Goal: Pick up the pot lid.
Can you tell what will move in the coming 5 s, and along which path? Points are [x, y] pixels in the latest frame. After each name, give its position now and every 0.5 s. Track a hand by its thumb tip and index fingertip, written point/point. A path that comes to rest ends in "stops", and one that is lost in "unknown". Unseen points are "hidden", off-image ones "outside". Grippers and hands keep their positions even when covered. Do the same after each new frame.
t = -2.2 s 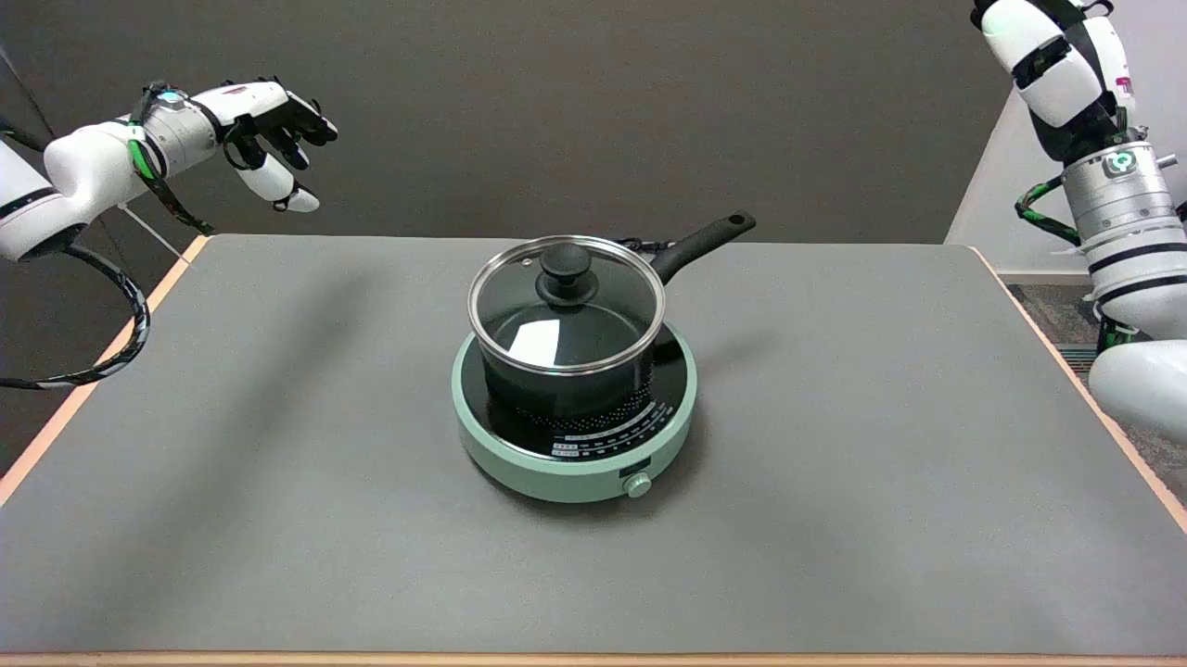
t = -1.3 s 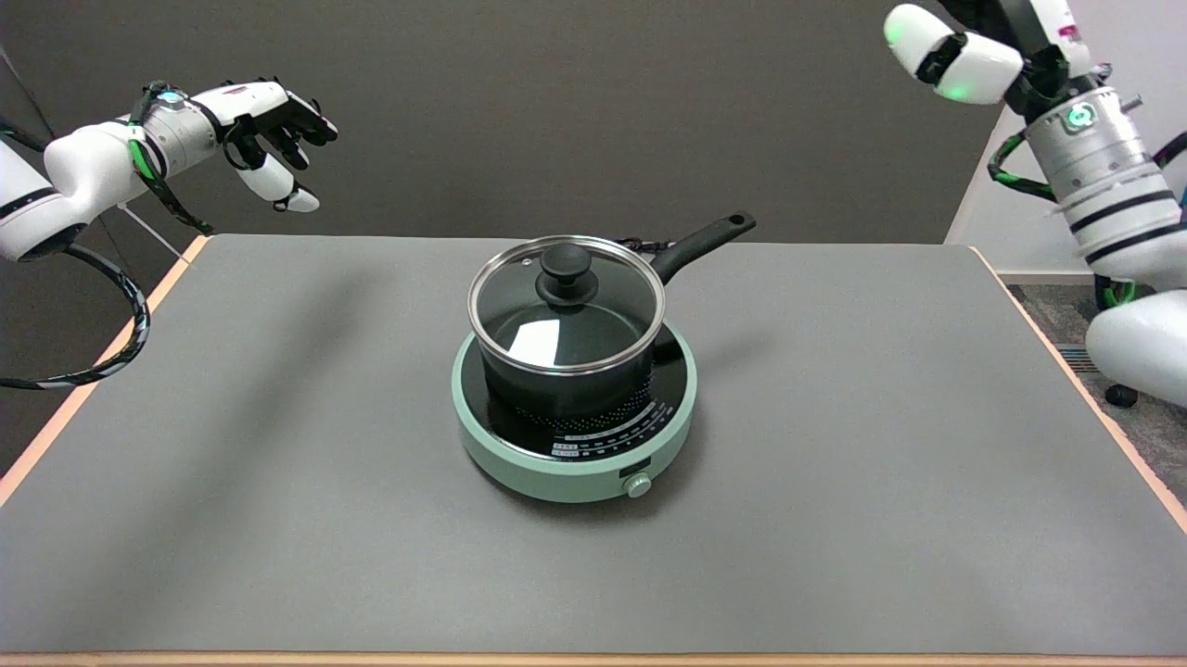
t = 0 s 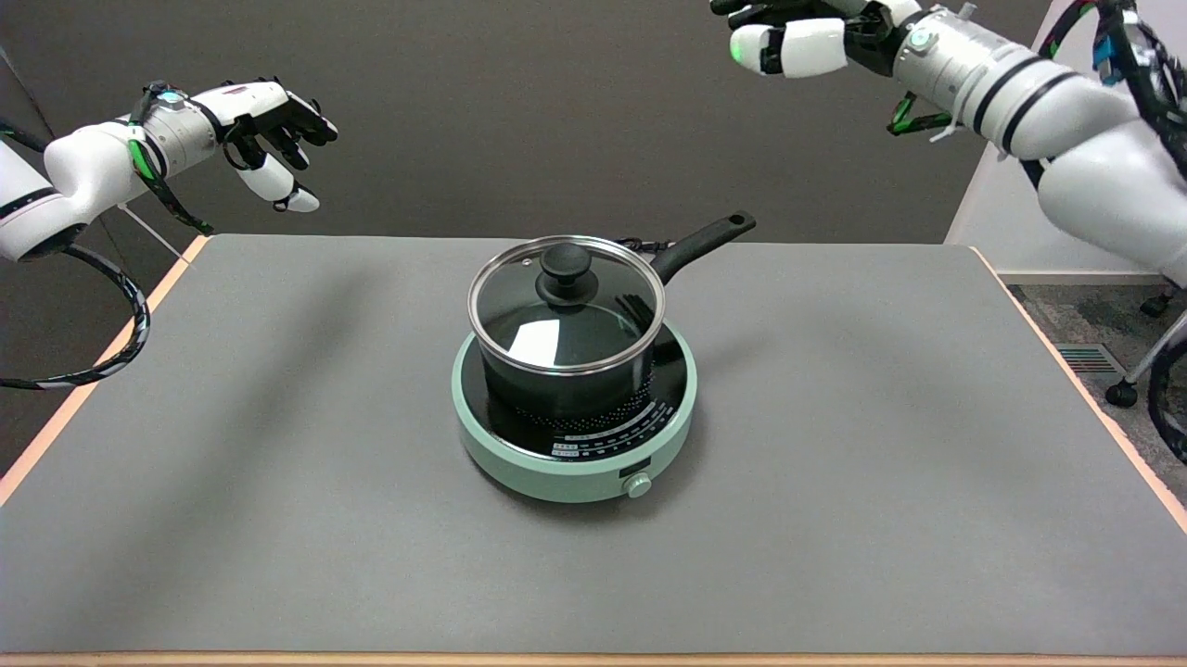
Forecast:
right robot hand: [735, 44]/[714, 6] [670, 95]/[637, 41] [609, 144]/[553, 86] [581, 200]/[520, 127] [584, 243]/[515, 166] [582, 260]/[505, 190] [570, 284]/[491, 211] [571, 303]/[498, 236] [574, 307]/[506, 249] [576, 303]/[513, 252] [577, 300]/[521, 255]

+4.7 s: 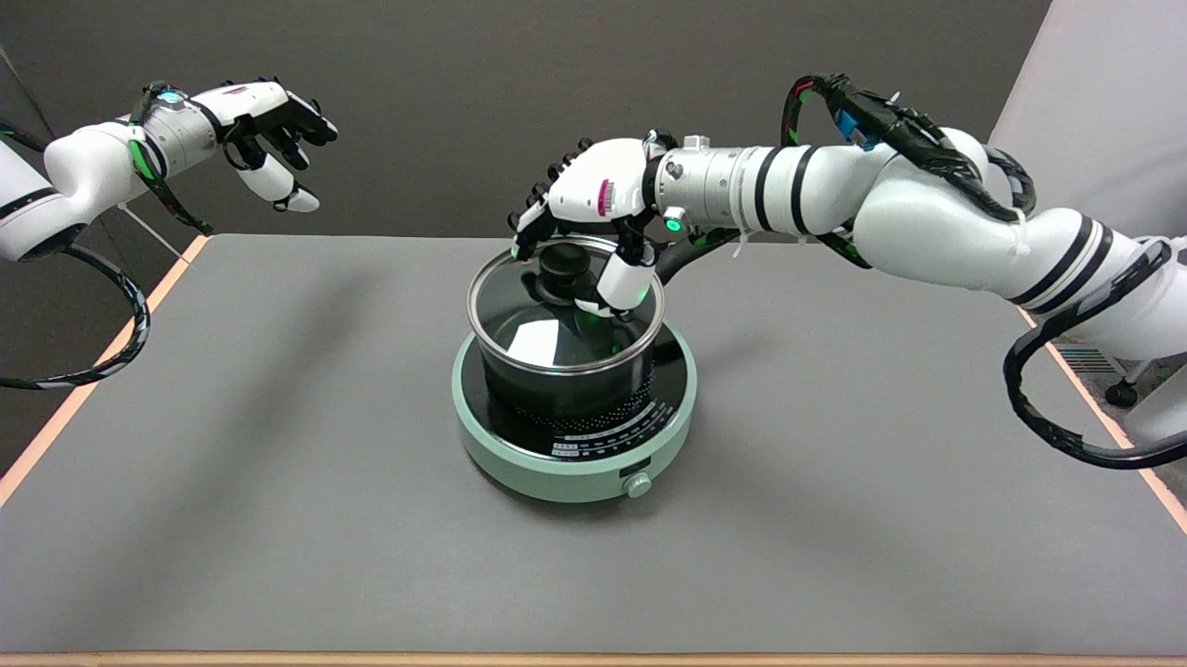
glass pot lid with black knob: [566, 302] [563, 299] [563, 300] [564, 302] [564, 302] [564, 302] [565, 302] [567, 300] [569, 288] [578, 276] [585, 268]
right robot hand: [577, 302]/[516, 254] [577, 298]/[525, 256] [584, 294]/[534, 253] [580, 290]/[532, 253] [570, 288]/[522, 252] [568, 290]/[521, 257] [568, 293]/[523, 263] [561, 293]/[535, 266] [560, 293]/[543, 259] [575, 290]/[545, 255] [585, 286]/[551, 249]

